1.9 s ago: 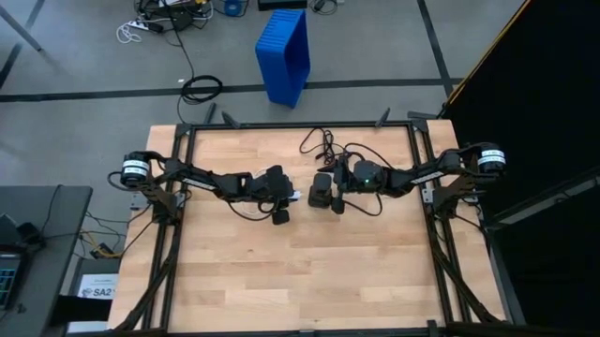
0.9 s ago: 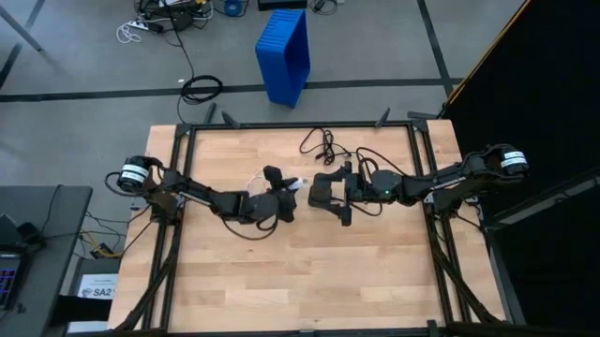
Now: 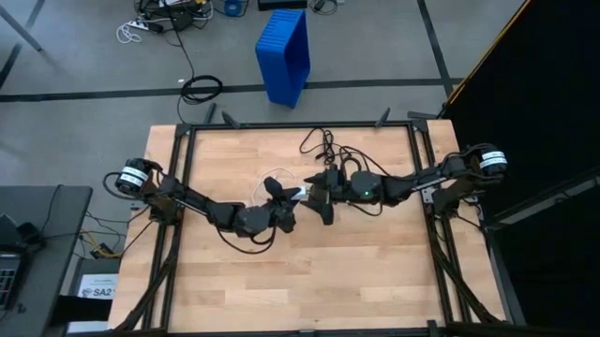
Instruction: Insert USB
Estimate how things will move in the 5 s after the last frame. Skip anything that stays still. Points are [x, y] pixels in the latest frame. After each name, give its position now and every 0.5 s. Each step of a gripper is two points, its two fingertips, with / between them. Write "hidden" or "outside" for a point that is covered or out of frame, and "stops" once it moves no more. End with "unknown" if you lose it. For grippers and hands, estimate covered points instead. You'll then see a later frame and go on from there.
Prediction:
white USB charger block: [299, 194] [302, 196] [304, 195] [303, 192] [303, 192] [304, 191] [307, 190] [315, 190] [334, 184] [335, 206] [329, 221]
white USB cable: [274, 189] [276, 189] [277, 189] [277, 189] [277, 189] [277, 189] [277, 188] [276, 186] [275, 185] [274, 187] [259, 195]
robot's left gripper: [301, 189]/[302, 193] [305, 192]/[306, 196] [306, 194]/[307, 199] [295, 188]/[299, 197] [295, 186]/[298, 194] [297, 190]/[297, 191] [293, 188]/[293, 189] [280, 184]/[280, 184] [274, 184]/[274, 184] [275, 185]/[275, 186] [273, 199]/[274, 201]
robot's right gripper: [300, 201]/[304, 182] [301, 200]/[303, 187] [301, 200]/[302, 192] [302, 195]/[303, 187] [302, 196]/[303, 188] [302, 196]/[303, 188] [307, 194]/[308, 186] [311, 196]/[312, 188] [334, 185]/[335, 177] [335, 212]/[333, 203] [328, 227]/[327, 219]

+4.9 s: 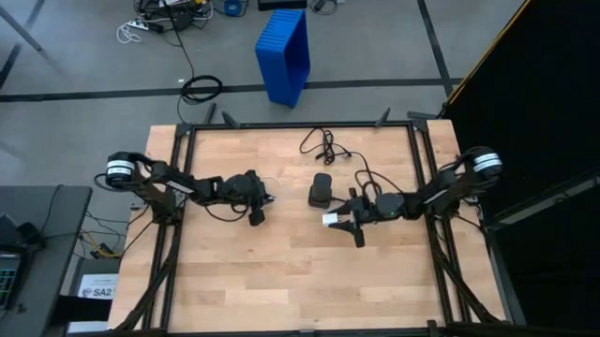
white USB charger block: [330, 219] [326, 227] [331, 234] stops
robot's left gripper: [274, 198]/[274, 199] [276, 198]/[277, 205] [286, 192]/[288, 206] [286, 193]/[287, 208] [287, 191]/[289, 205] [263, 157]/[266, 172] [240, 169]/[240, 169] [240, 179]/[240, 179] [230, 179]/[230, 179] [235, 187]/[235, 187] [235, 184]/[235, 184]
robot's right gripper: [328, 224]/[328, 216] [325, 232]/[324, 224] [329, 239]/[328, 232] [330, 240]/[330, 232] [328, 240]/[326, 223] [356, 198]/[357, 185] [391, 179]/[391, 178] [378, 190]/[378, 190] [380, 188]/[380, 188] [376, 191]/[376, 191] [376, 185]/[376, 184]

